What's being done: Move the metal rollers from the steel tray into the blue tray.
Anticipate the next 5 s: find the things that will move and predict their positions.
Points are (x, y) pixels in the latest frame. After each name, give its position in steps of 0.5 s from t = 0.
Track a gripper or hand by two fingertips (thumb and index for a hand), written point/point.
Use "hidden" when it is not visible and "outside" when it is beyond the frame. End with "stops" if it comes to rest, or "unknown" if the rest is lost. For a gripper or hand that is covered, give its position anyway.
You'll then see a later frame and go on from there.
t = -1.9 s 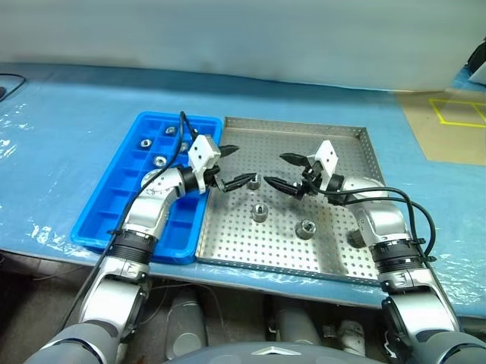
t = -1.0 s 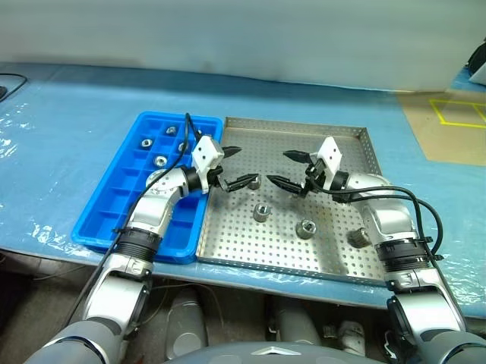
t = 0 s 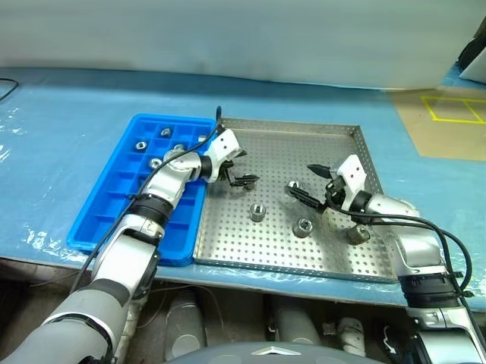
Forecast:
metal roller: (250, 182) (241, 176) (241, 152) (174, 137) (130, 155) hidden hidden (124, 181) (119, 185) stops
metal roller: (257, 212) (251, 212) (251, 212) (266, 213) (277, 215) (279, 215) (279, 215) (262, 212) (254, 210) (251, 206) (236, 144)
metal roller: (293, 188) (286, 187) (286, 187) (304, 191) (316, 196) (317, 196) (317, 196) (299, 189) (290, 187) stops
metal roller: (302, 227) (295, 224) (295, 224) (311, 231) (323, 236) (325, 237) (324, 236) (308, 228) (300, 225) stops
metal roller: hidden (334, 188) (334, 188) hidden (375, 205) (375, 205) (375, 205) hidden hidden (334, 187) hidden
metal roller: (358, 235) (349, 229) (349, 229) hidden hidden hidden hidden (359, 234) (354, 231) stops
left gripper: (248, 153)/(260, 178) (248, 166)/(259, 181) (254, 138)/(265, 148) (170, 122)/(188, 121) (118, 142)/(135, 137) (118, 146)/(142, 142) (128, 144)/(160, 143) (225, 138)/(246, 154) (256, 169)/(265, 187) (263, 196)/(266, 210) (241, 132)/(253, 137)
right gripper: (307, 166)/(287, 187) (319, 169)/(296, 188) (302, 146)/(281, 164) (257, 143)/(243, 162) (241, 148)/(230, 169) (243, 151)/(232, 173) (247, 153)/(235, 175) (292, 163)/(275, 182) (310, 168)/(289, 187) (316, 169)/(293, 188) (285, 151)/(267, 171)

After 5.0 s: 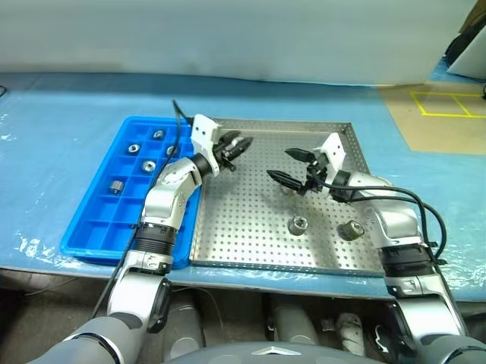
metal roller: (117, 187) hidden (169, 163) (167, 164) (138, 175) (119, 185) (104, 196) (89, 207) (127, 185) (133, 182) (118, 189)
metal roller: (236, 144) (155, 140) (121, 197) hidden (109, 222) (97, 232) (84, 247) (71, 261) (105, 232) (111, 227) (98, 238)
metal roller: (288, 187) (307, 193) hidden hidden (303, 189) (290, 186) (274, 178) (258, 168) (268, 177) (271, 177) (257, 172)
metal roller: (298, 225) (314, 233) hidden hidden (309, 228) (299, 225) (289, 221) (280, 217) (307, 227) (312, 228) (301, 223)
metal roller: hidden (363, 199) (390, 217) (389, 216) hidden (336, 187) (326, 182) (314, 176) hidden hidden (339, 186)
metal roller: (352, 231) hidden (399, 265) (397, 263) (369, 243) (353, 230) (342, 222) (331, 214) (360, 233) (366, 236) (355, 227)
left gripper: (241, 132)/(253, 137) (144, 126)/(165, 127) (109, 187)/(128, 180) (119, 168)/(157, 163) (203, 132)/(233, 141) (269, 147)/(289, 165) (276, 153)/(290, 168) (270, 153)/(280, 162) (247, 145)/(268, 158) (264, 154)/(285, 172) (260, 162)/(273, 174)
right gripper: (285, 151)/(267, 171) (234, 142)/(224, 166) (206, 155)/(199, 179) (218, 153)/(211, 178) (277, 148)/(260, 165) (324, 156)/(298, 170) (328, 155)/(301, 169) (322, 150)/(296, 165) (292, 146)/(271, 163) (302, 149)/(280, 165) (317, 154)/(293, 169)

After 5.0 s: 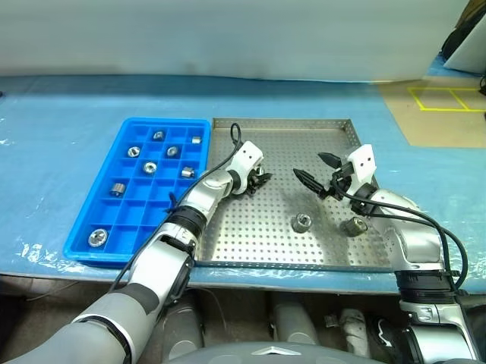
metal roller: (118, 189) (121, 187) hidden hidden hidden (126, 184) (127, 184) (130, 181) (164, 167) (170, 165) (149, 174)
metal roller: (98, 238) (100, 235) hidden hidden hidden (105, 230) (105, 230) (107, 227) (139, 207) (145, 203) (126, 215)
metal roller: (257, 172) (235, 140) (168, 179) hidden hidden hidden hidden hidden (186, 188) (179, 191) (161, 199)
metal roller: (301, 223) (305, 225) (327, 238) (321, 234) (315, 231) (305, 222) (290, 200) (269, 175) (226, 173) (203, 176) (187, 182)
metal roller: (339, 186) hidden (380, 206) hidden hidden hidden hidden hidden (401, 221) (393, 216) (370, 202)
metal roller: (355, 227) (356, 231) (392, 253) (382, 247) (371, 240) (361, 233) (361, 234) (362, 237) (395, 261) (400, 264) (380, 249)
left gripper: (260, 162)/(273, 174) (238, 129)/(254, 134) (163, 166)/(184, 170) (193, 158)/(215, 167) (224, 149)/(246, 165) (247, 147)/(265, 168) (232, 147)/(251, 167) (210, 146)/(232, 164) (161, 169)/(191, 182) (163, 171)/(194, 186) (202, 167)/(227, 187)
right gripper: (317, 154)/(293, 169) (281, 140)/(261, 157) (230, 145)/(217, 167) (255, 152)/(240, 173) (280, 158)/(263, 178) (293, 172)/(277, 191) (275, 172)/(265, 187) (252, 165)/(247, 178) (210, 165)/(206, 179) (214, 162)/(209, 178) (262, 167)/(254, 179)

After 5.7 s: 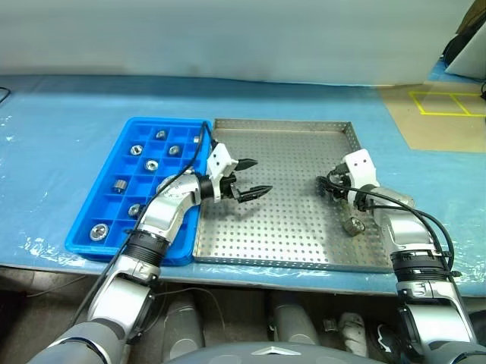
metal roller: (120, 186) (121, 185) (156, 169) (177, 162) (164, 167) (138, 177) (125, 185) (112, 193) (112, 193) (118, 187) (138, 177)
metal roller: (99, 232) (99, 231) hidden (151, 198) (139, 205) (115, 220) (103, 230) (91, 241) (91, 241) (97, 235) (113, 218)
metal roller: (135, 210) hidden (166, 195) (185, 188) (185, 188) hidden hidden (128, 217) (128, 217) hidden hidden
metal roller: (165, 190) hidden (195, 180) hidden hidden hidden hidden (156, 195) (156, 195) hidden hidden
metal roller: (339, 182) (284, 147) (210, 162) (196, 202) (183, 215) (168, 222) hidden hidden hidden hidden (162, 226)
metal roller: (353, 227) (353, 229) (387, 256) (405, 274) (406, 274) hidden hidden (297, 150) (245, 187) (252, 186) (267, 178)
left gripper: (257, 162)/(273, 187) (231, 155)/(249, 178) (153, 183)/(183, 200) (143, 187)/(176, 201) (188, 171)/(214, 188) (233, 165)/(252, 188) (251, 166)/(266, 190) (268, 166)/(280, 193) (260, 165)/(272, 190) (232, 165)/(248, 190) (208, 171)/(227, 193)
right gripper: (328, 174)/(317, 179) (270, 135)/(258, 142) (190, 154)/(185, 166) (175, 192)/(174, 210) (209, 177)/(202, 198) (268, 158)/(253, 176) (297, 163)/(279, 179) (326, 168)/(305, 183) (317, 168)/(298, 184) (276, 166)/(263, 184) (263, 172)/(254, 184)
human hand: outside outside outside outside outside outside outside (301, 158)/(289, 146) (267, 188)/(254, 176) (478, 217)/(461, 202) outside

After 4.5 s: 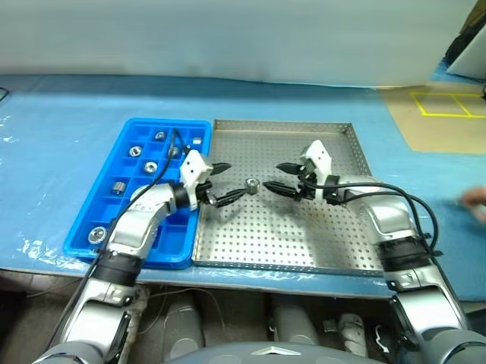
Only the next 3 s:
metal roller: (118, 187) (138, 177) (154, 169) (164, 165) (150, 171) (136, 177) (122, 183)
metal roller: (97, 235) (113, 218) hidden (139, 204) (127, 212) (113, 220) (99, 229)
metal roller: hidden hidden (164, 196) (174, 190) hidden hidden hidden
metal roller: hidden (162, 226) (175, 220) (181, 215) (172, 221) (161, 226) (151, 232)
metal roller: (252, 186) (267, 178) (212, 179) (207, 208) (200, 207) (190, 208) (181, 210)
left gripper: (232, 165)/(248, 190) (208, 171)/(227, 193) (154, 182)/(181, 199) (134, 178)/(166, 194) (162, 165)/(190, 181) (187, 151)/(212, 170) (212, 138)/(234, 159)
right gripper: (276, 166)/(263, 184) (263, 172)/(254, 184) (201, 175)/(200, 190) (197, 204)/(198, 222) (223, 186)/(218, 204) (256, 167)/(243, 185) (288, 148)/(268, 165)

